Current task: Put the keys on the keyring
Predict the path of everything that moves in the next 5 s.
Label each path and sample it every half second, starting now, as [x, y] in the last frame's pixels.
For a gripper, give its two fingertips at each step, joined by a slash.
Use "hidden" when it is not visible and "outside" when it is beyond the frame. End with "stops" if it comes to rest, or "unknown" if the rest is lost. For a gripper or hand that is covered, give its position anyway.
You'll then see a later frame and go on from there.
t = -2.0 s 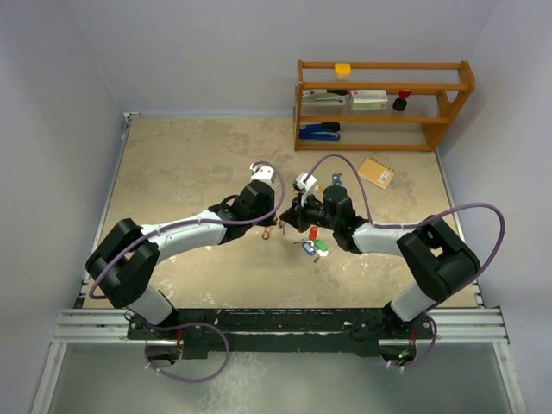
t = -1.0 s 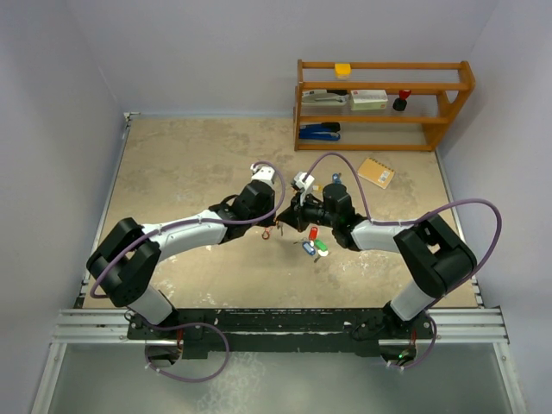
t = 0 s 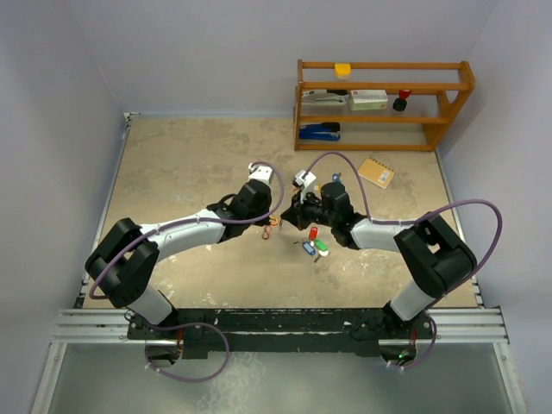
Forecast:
key with black tag: [282, 222] [285, 223] [289, 224] [289, 224] [290, 225] [291, 225] [291, 225] [291, 224] [296, 221] stops
robot's left gripper: [265, 212]/[267, 212] [258, 208]/[260, 208] [258, 208]/[260, 208] [257, 210]/[259, 210] [257, 209]/[258, 209] [257, 209]/[258, 209] [257, 209]/[258, 209] [256, 210]/[258, 210] [259, 209]/[261, 210] [271, 207]/[273, 207] [283, 209]/[284, 209]
robot's right gripper: [281, 215]/[281, 215] [285, 215]/[291, 212] [289, 218]/[297, 214] [292, 220]/[301, 216] [294, 224]/[302, 220] [295, 226]/[301, 223] [297, 225]/[300, 224] [299, 223]/[299, 223] [300, 216]/[300, 216] [298, 217]/[298, 217] [295, 215]/[295, 215]

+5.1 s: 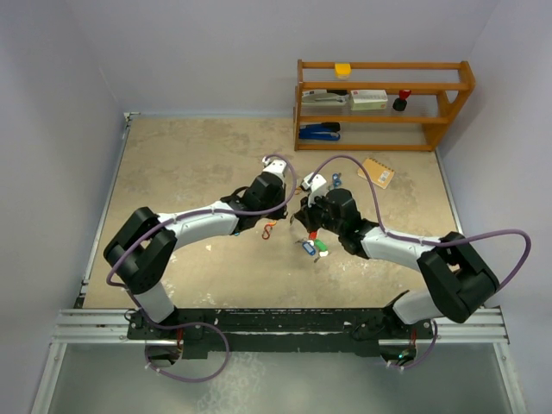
key with black tag: [294, 218] [293, 218] [292, 218] [292, 219] [290, 220] [291, 219] [302, 214] [319, 212] [331, 223] hidden hidden
robot's left gripper: [284, 208]/[285, 208] [287, 208]/[289, 209] [289, 210]/[290, 210] [289, 210]/[290, 210] [290, 208]/[291, 208] [276, 197]/[292, 199] [244, 196]/[266, 195] [239, 200]/[261, 198] stops
robot's right gripper: [294, 215]/[294, 215] [294, 215]/[294, 215] [293, 215]/[293, 215] [292, 216]/[292, 216] [291, 217]/[291, 217] [292, 217]/[292, 217] [300, 209]/[300, 209] [325, 205]/[325, 205] [332, 211]/[345, 210] [312, 226]/[324, 224] [304, 232]/[315, 231]

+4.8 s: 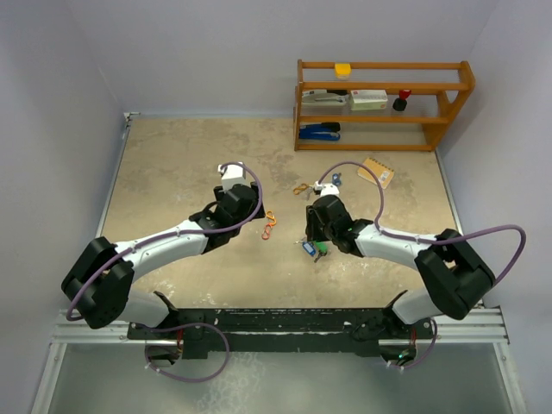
key with red tag: hidden hidden hidden [312, 235] [312, 235] [309, 225] [310, 220] [309, 218] [313, 216] [318, 215] [320, 215]
robot's left gripper: [238, 204]/[260, 201] [238, 203]/[260, 201] [237, 205]/[259, 203] [237, 205]/[259, 203] [237, 205]/[259, 203] [237, 205]/[259, 203] [244, 210]/[265, 208] [249, 223]/[268, 224] [255, 227]/[274, 231] [257, 227]/[274, 231] [265, 228]/[268, 229]
robot's right gripper: [306, 231]/[317, 229] [305, 234]/[315, 233] [308, 236]/[314, 235] [311, 237]/[313, 237] [313, 238]/[314, 238] [313, 226]/[313, 226] [312, 213]/[312, 213] [312, 211]/[312, 211] [315, 207]/[315, 207] [321, 208]/[321, 208] [324, 207]/[324, 207]

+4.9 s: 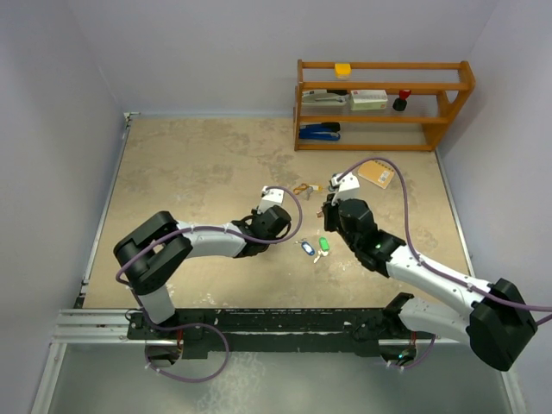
key with red tag: [321, 214] [317, 222] [309, 222] [306, 221] [304, 221] [304, 221] [304, 221] [304, 221] [304, 221] [308, 222] [311, 221]
robot's left gripper: [264, 228]/[268, 229] [265, 223]/[266, 223] [284, 209]/[285, 210] [292, 212]/[293, 212] [295, 212]/[297, 212] [297, 213]/[299, 214] [298, 214]/[299, 214] [298, 214]/[299, 214] [297, 218]/[299, 218] [293, 216]/[306, 222] [273, 206]/[297, 212]
robot's right gripper: [323, 207]/[323, 207] [319, 213]/[319, 213] [309, 215]/[309, 215] [304, 214]/[304, 214] [303, 214]/[303, 214] [302, 213]/[302, 213] [303, 213]/[303, 213] [303, 213]/[303, 213] [305, 213]/[305, 213] [307, 213]/[307, 213] [314, 212]/[314, 212]

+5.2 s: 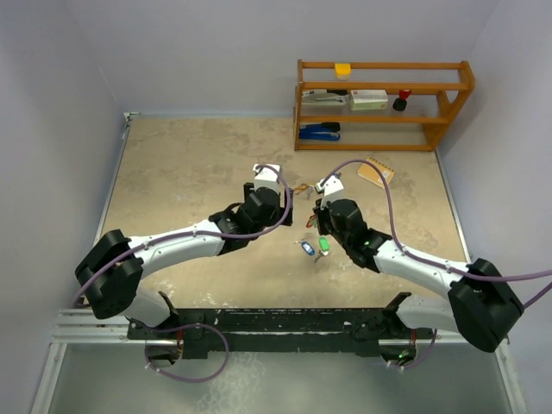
red S-shaped carabiner: [310, 222] [304, 218] [299, 214] stops
key with blue tag: [306, 248] [306, 248] [306, 248] [306, 248] [306, 248] [306, 248] [306, 248] [306, 248] [307, 242] [309, 230] [311, 228]
robot's left gripper: [266, 203]/[291, 207] [256, 207]/[281, 209] [252, 209]/[277, 211] [251, 209]/[276, 210] [247, 208]/[272, 208] [246, 207]/[271, 207] [246, 207]/[270, 207] [245, 207]/[270, 207] [245, 210]/[270, 210] [247, 219]/[270, 220] [253, 217]/[276, 216]
robot's right gripper: [316, 212]/[316, 212] [315, 212]/[315, 212] [307, 210]/[321, 206] [305, 222]/[316, 218] [300, 235]/[309, 232] [301, 238]/[308, 236] [302, 239]/[307, 238] [303, 239]/[305, 238] [305, 235]/[305, 235] [311, 221]/[311, 221] [313, 222]/[313, 222]

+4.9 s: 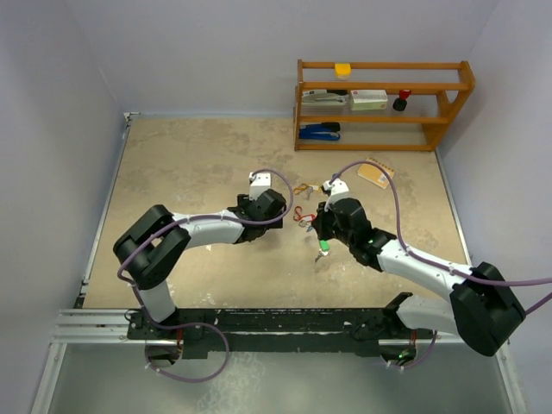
robot's left gripper: [252, 217]/[275, 216] [257, 217]/[280, 216] [257, 216]/[277, 215] [260, 216]/[271, 215] [263, 216]/[266, 216] [270, 220]/[271, 220] [291, 224]/[292, 224] [295, 225]/[297, 226] [298, 226]/[299, 227] stops

